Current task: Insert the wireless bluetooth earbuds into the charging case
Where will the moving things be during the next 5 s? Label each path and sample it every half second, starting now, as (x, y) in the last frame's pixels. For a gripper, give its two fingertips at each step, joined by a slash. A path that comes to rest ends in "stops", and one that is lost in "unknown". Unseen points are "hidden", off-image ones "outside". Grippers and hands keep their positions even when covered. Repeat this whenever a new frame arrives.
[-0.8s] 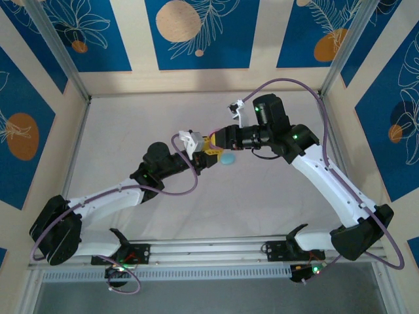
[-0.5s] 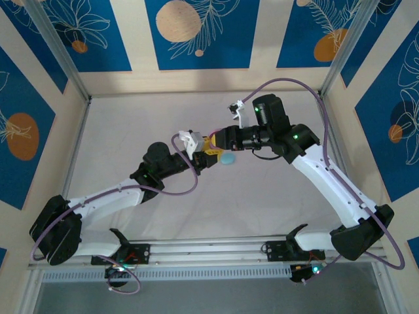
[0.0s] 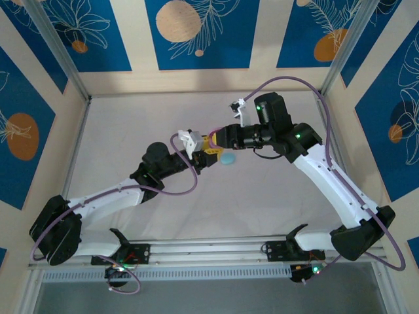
pink earbud charging case: (218, 138) (218, 137) (219, 137) (223, 145) (224, 145) (224, 145) (224, 144) (224, 144) (223, 153) (221, 167) (219, 179)
robot's left gripper: (218, 141)/(222, 148) (218, 140)/(222, 147) (218, 140)/(222, 148) (223, 148)/(226, 155) (223, 146)/(226, 154) (223, 144)/(226, 152) (223, 143)/(226, 151) (222, 141)/(227, 152) (207, 133)/(220, 152) (193, 130)/(211, 145) (187, 129)/(207, 144)
robot's right gripper: (214, 139)/(218, 139) (217, 137)/(221, 137) (233, 131)/(238, 131) (229, 122)/(235, 126) (221, 131)/(228, 134) (228, 140)/(232, 146) (224, 142)/(225, 149) (223, 144)/(223, 147) (233, 149)/(235, 152) (221, 173)/(225, 176) (216, 177)/(220, 180)

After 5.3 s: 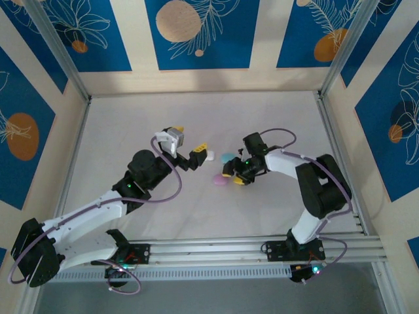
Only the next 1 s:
robot's left gripper: (184, 129)/(205, 143) (146, 136)/(171, 139) (127, 148)/(151, 149)
robot's right gripper: (224, 175)/(234, 180) (266, 149)/(283, 152) (266, 148)/(280, 147)

